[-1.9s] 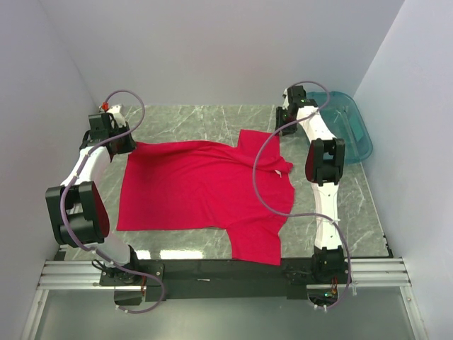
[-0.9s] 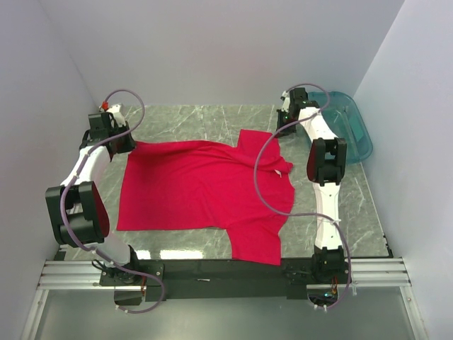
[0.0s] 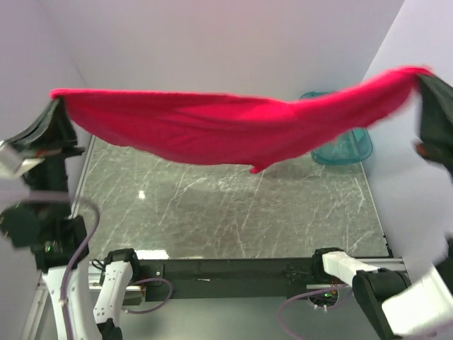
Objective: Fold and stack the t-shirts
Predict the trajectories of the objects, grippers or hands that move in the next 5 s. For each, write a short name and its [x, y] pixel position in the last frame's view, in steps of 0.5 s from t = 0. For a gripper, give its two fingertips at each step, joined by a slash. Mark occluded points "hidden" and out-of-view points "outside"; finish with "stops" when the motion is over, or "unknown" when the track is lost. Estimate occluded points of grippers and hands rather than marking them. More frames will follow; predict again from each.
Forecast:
red t-shirt: [234, 125] [241, 205] [215, 193] [212, 178] [212, 174] [212, 175] [211, 180] stops
robot's left gripper: [59, 94]/[59, 94] [19, 104]/[19, 104] [88, 99]/[88, 99] [135, 123]/[135, 123] [136, 119]/[136, 119] [135, 122]/[135, 122] [135, 130]/[135, 130] [131, 127]/[131, 127] [132, 132]/[132, 132] [132, 132]/[132, 132] [125, 141]/[133, 137]
robot's right gripper: [417, 62]/[417, 62] [432, 71]/[432, 71] [323, 63]/[323, 63] [270, 90]/[270, 90] [266, 91]/[266, 91] [274, 105]/[274, 105] [273, 117]/[273, 117] [273, 121]/[273, 121] [273, 123]/[273, 123] [273, 125]/[273, 125] [273, 128]/[273, 128]

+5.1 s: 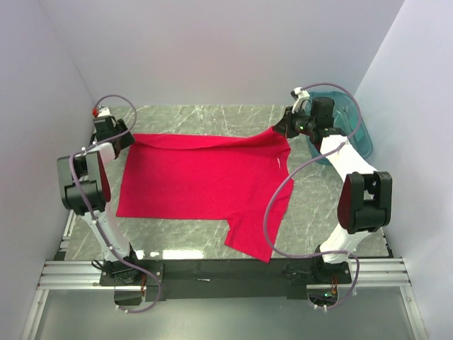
robot's left gripper: [121, 142]/[132, 137] [101, 139]/[114, 130] [103, 145]/[115, 136] [106, 149]/[119, 139] [108, 150]/[121, 141] [113, 152]/[127, 145] [119, 160]/[133, 155] stops
robot's right gripper: [273, 128]/[273, 128] [273, 132]/[273, 132] [274, 141]/[274, 141] [274, 144]/[274, 144] [262, 165]/[266, 162] [255, 157]/[264, 153] [255, 162]/[263, 160] [253, 164]/[256, 164] [249, 168]/[251, 167] [259, 161]/[264, 160] [256, 162]/[260, 161]

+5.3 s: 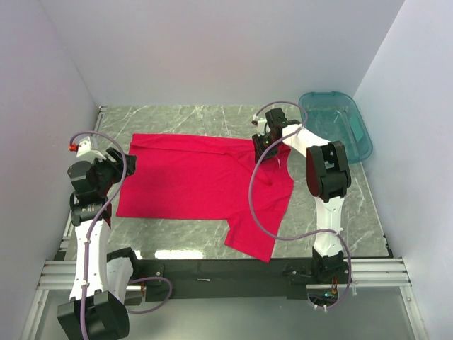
robot's right gripper: [255, 163]/[259, 162] [254, 163]/[254, 163] [244, 165]/[247, 164] [256, 155]/[263, 154] [254, 158]/[260, 157] [255, 158]/[260, 158] [255, 160]/[259, 159] [255, 160]/[257, 160] stops

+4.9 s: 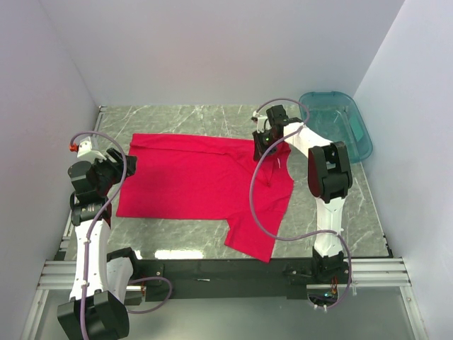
robot's left gripper: [121, 163]/[135, 157] [121, 163]/[135, 157] [121, 163]/[135, 157] [121, 163]/[135, 157] [121, 163]/[135, 157] [121, 163]/[135, 157] [121, 163]/[135, 157] [120, 175]/[136, 161] [124, 207]/[137, 186] [125, 203]/[138, 183] [125, 203]/[138, 183]
robot's right gripper: [254, 160]/[254, 160] [255, 160]/[255, 159] [254, 160]/[256, 160] [253, 162]/[255, 161] [253, 162]/[253, 162] [249, 161]/[249, 161] [219, 185]/[223, 181] [241, 184]/[245, 168] [278, 147]/[285, 146] [275, 144]/[283, 146] [277, 145]/[279, 146]

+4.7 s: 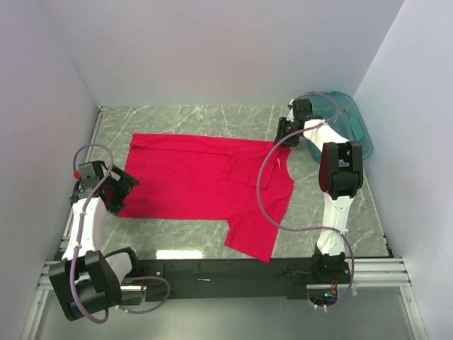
robot's left gripper: [125, 203]/[138, 183] [125, 203]/[138, 183] [126, 203]/[138, 183] [129, 213]/[137, 190] [128, 224]/[131, 211] [124, 223]/[127, 210] [118, 219]/[121, 210] [119, 207]/[119, 207] [121, 200]/[121, 200] stops
robot's right gripper: [275, 144]/[282, 146] [281, 150]/[281, 150] [280, 152]/[288, 154] [256, 169]/[263, 160] [246, 226]/[241, 206] [245, 223]/[240, 203] [246, 223]/[241, 203] [251, 226]/[246, 206] [272, 250]/[261, 234] [271, 264]/[261, 255] [270, 267]/[263, 261]

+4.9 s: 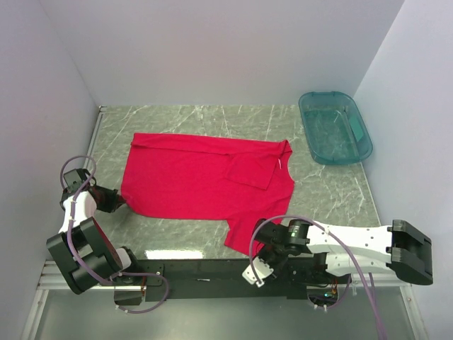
red t-shirt: [212, 185] [212, 185] [211, 183] [210, 180] [209, 177] [208, 174] [207, 170] [212, 177] stops
robot's left gripper: [124, 200]/[124, 200] [125, 200]/[125, 200] [127, 200]/[127, 200] [128, 196]/[128, 196] [125, 189]/[125, 189] [123, 185]/[123, 185] [122, 183]/[122, 183] stops
robot's right gripper: [270, 267]/[263, 260] [265, 262]/[265, 262] [262, 231]/[262, 231] [261, 203]/[261, 203] [261, 191]/[261, 191] [265, 176]/[265, 176] [264, 174]/[264, 174] [265, 234]/[265, 234] [259, 201]/[259, 201] [250, 197]/[250, 197] [253, 190]/[253, 190]

